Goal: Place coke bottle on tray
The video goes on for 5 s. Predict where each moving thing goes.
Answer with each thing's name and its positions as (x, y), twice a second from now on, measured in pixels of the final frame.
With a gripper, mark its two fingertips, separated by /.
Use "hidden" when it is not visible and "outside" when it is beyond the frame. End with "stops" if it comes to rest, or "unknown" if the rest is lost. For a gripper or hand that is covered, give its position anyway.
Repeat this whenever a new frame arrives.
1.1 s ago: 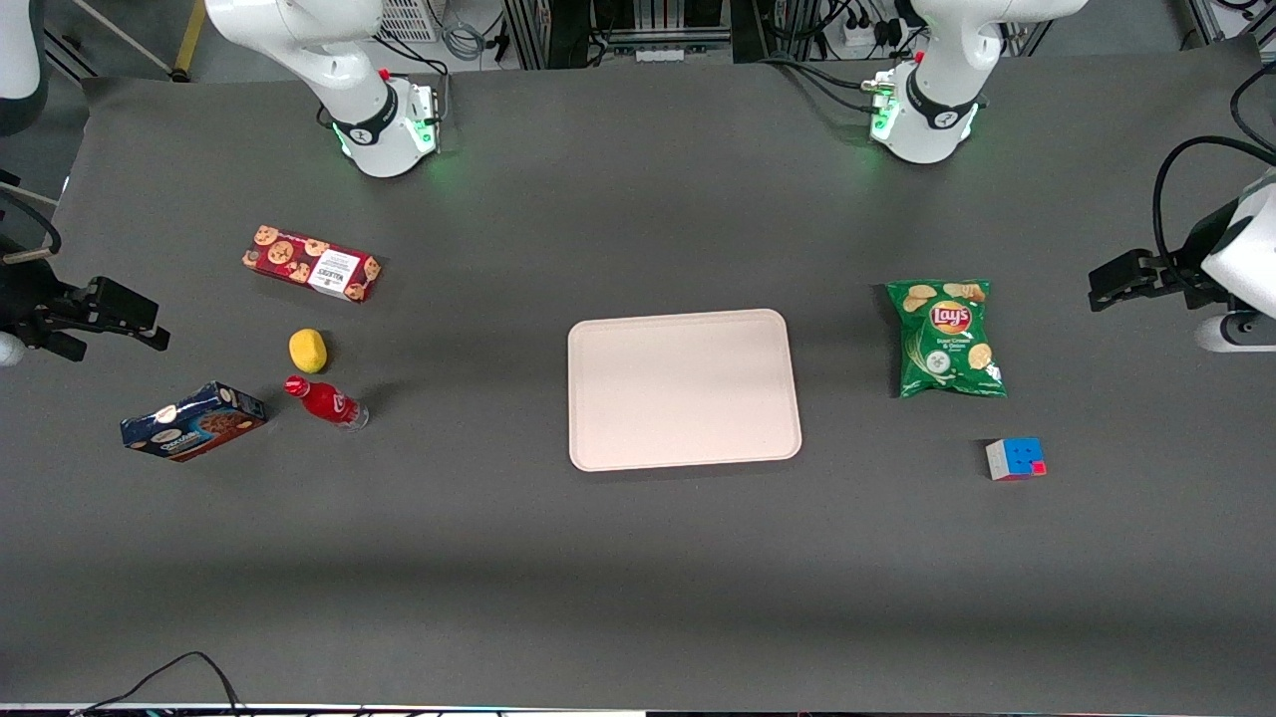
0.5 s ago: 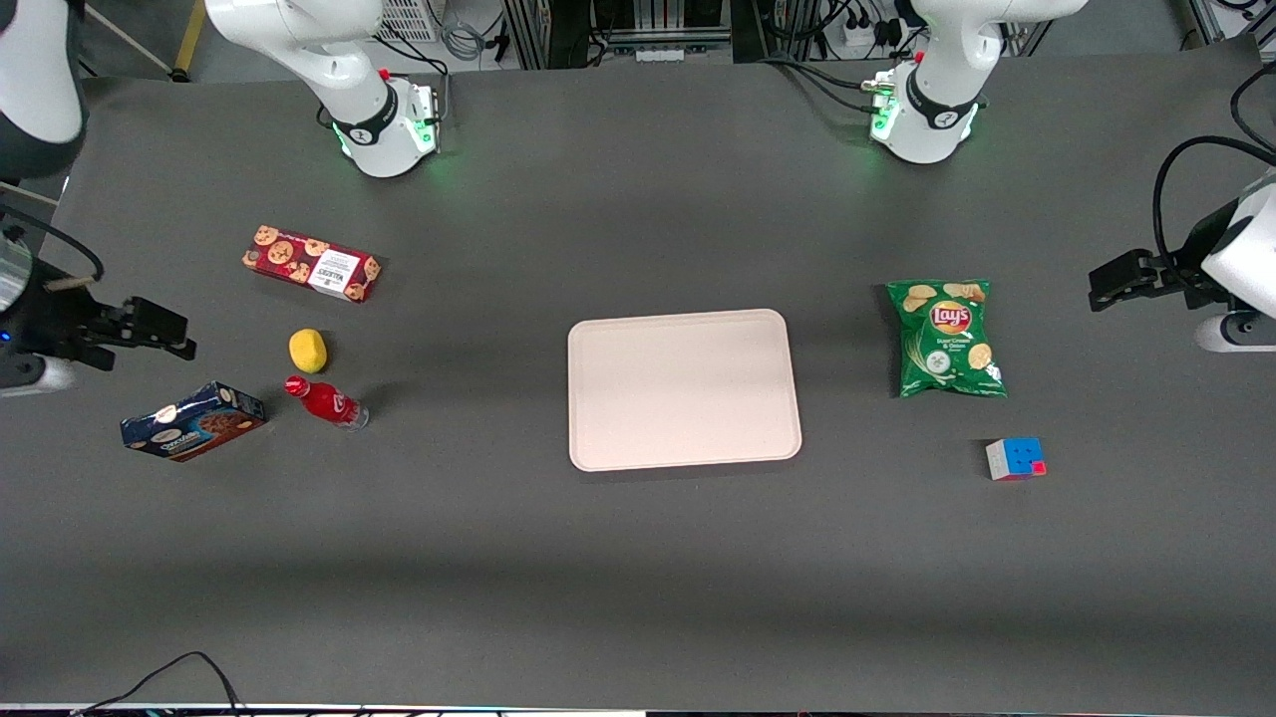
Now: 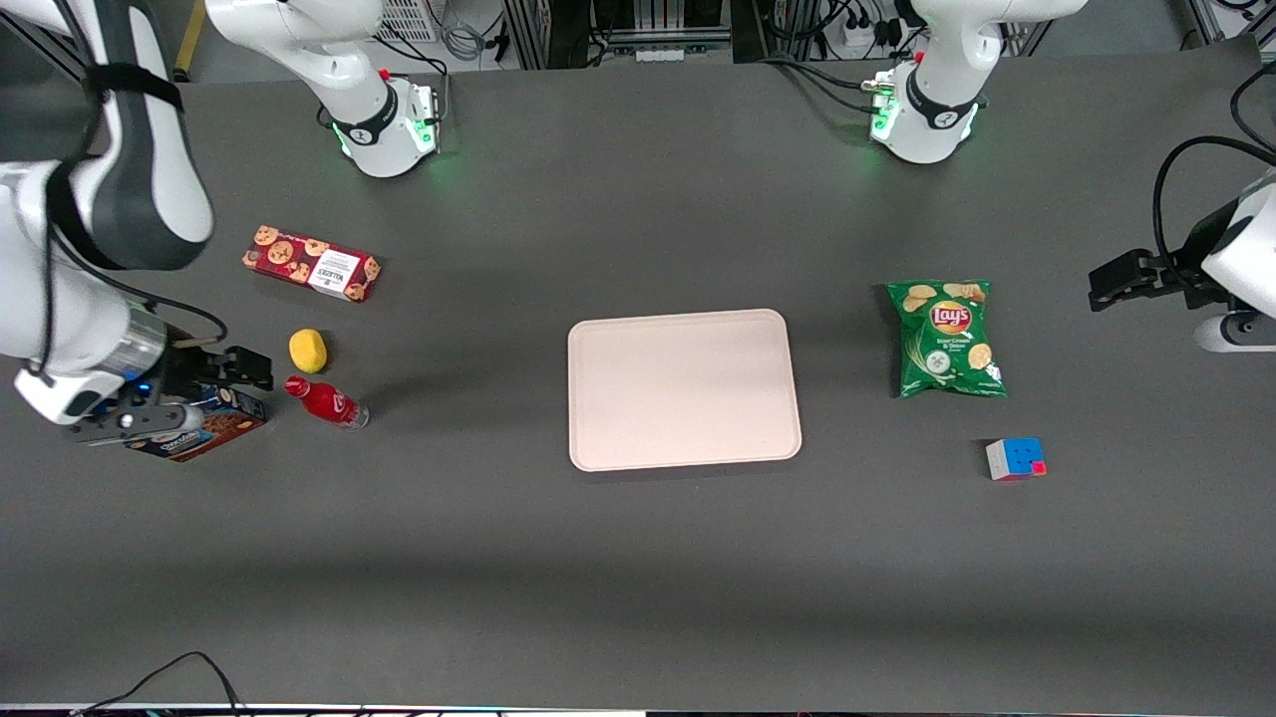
red coke bottle: (327, 402) (327, 402) (327, 402) (342, 382) (370, 344) (399, 305) (533, 337) (585, 375) (592, 390) (596, 397) (598, 400)
gripper: (201, 394)/(266, 385) (263, 394)/(320, 385) (275, 390)/(320, 383) (286, 395)/(305, 392) (260, 326)/(283, 322) (346, 274)/(371, 272) (511, 307)/(535, 308) (567, 360)/(588, 361) (577, 379)/(597, 380) (570, 382)/(608, 386) (447, 401)/(516, 408)

